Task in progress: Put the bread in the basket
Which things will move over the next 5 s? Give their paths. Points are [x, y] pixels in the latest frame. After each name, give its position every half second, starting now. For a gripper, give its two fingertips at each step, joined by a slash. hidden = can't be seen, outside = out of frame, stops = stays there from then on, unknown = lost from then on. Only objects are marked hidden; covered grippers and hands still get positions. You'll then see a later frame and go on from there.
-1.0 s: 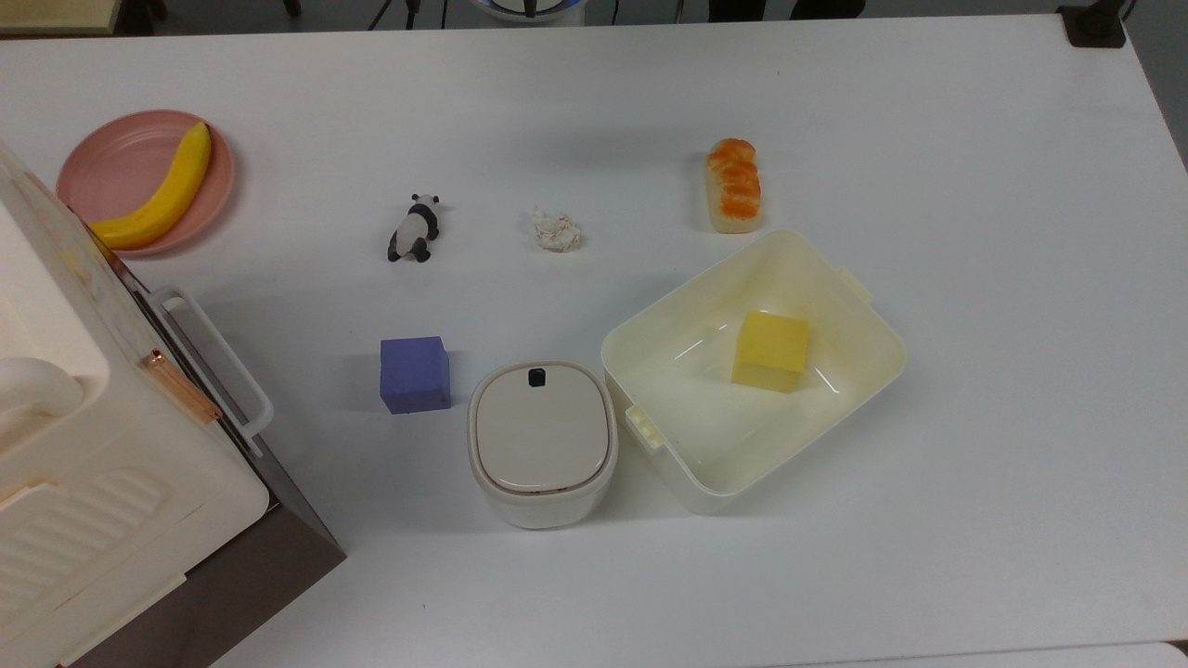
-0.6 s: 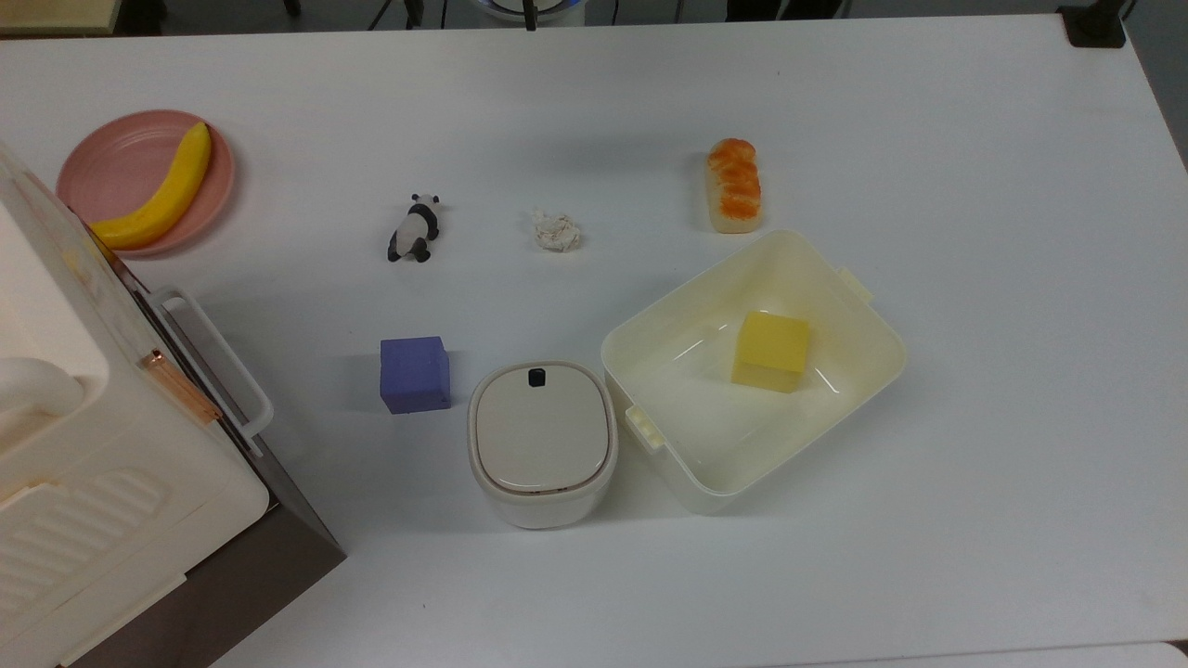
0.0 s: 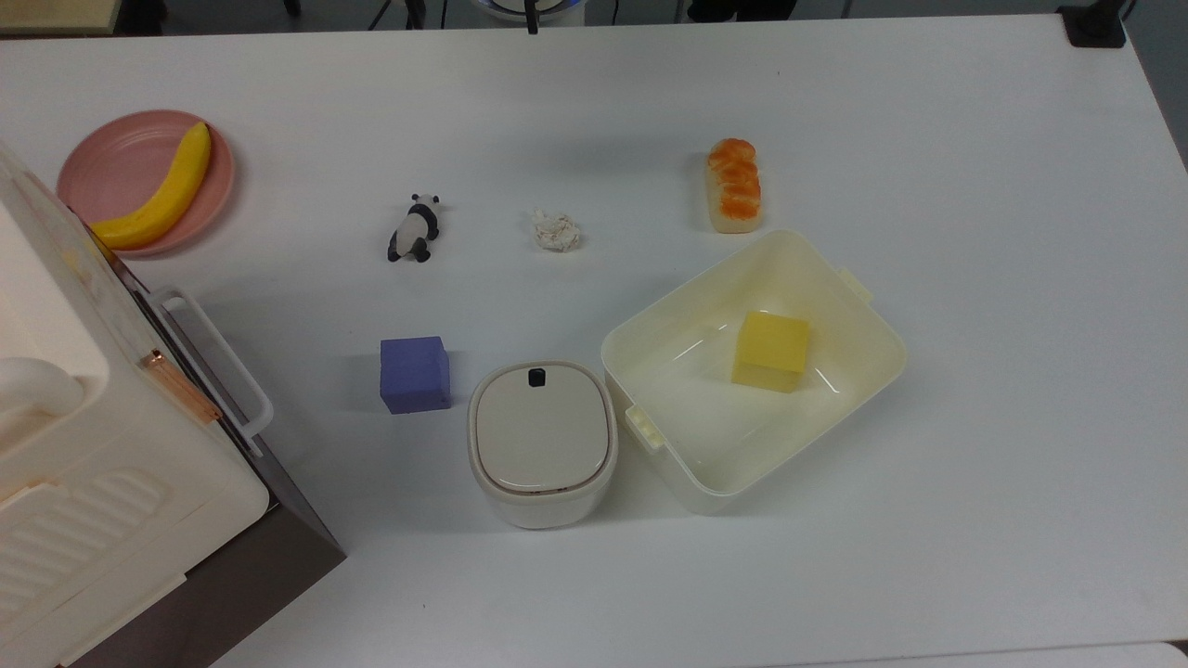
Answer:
toy bread loaf: [733, 186] [733, 186] [733, 186] [733, 186] [731, 186] [736, 171] [704, 164] [639, 239] [556, 310] [484, 310] [486, 310]
gripper: [423, 24]/[527, 28] [478, 44]/[576, 43] [553, 80]/[637, 72] [660, 164]/[730, 148] [709, 197]/[769, 180] [716, 203]/[741, 196] [737, 135]/[762, 130] [592, 257]/[639, 262] [616, 270]/[711, 296] [608, 270]/[702, 297] [516, 235]/[609, 256]

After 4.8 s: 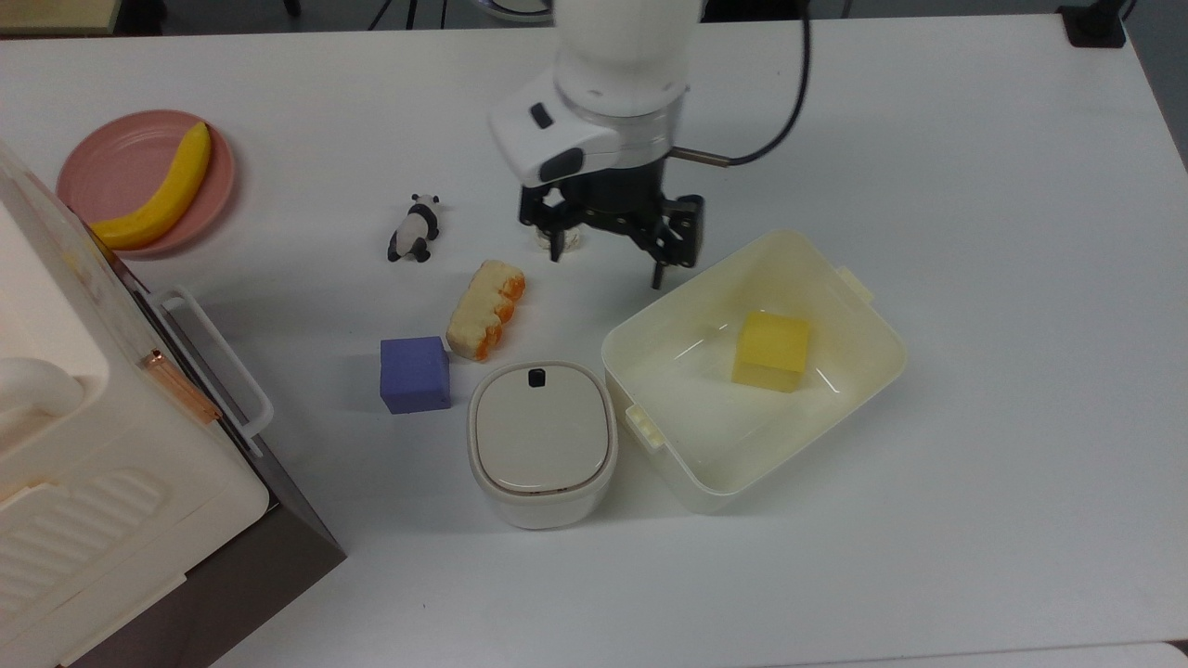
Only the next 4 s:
toy bread loaf: [486, 310] [486, 310] [486, 310] [488, 299] [526, 272] [661, 279] [729, 400] [772, 425] [772, 425]
gripper: [563, 255]/[656, 280] [469, 234]/[558, 251] [463, 275]/[543, 290] [465, 308]/[511, 315] [506, 263]/[517, 263] [663, 263]/[681, 265] [695, 273]/[780, 299] [605, 150]/[702, 162] [516, 91]/[613, 110]

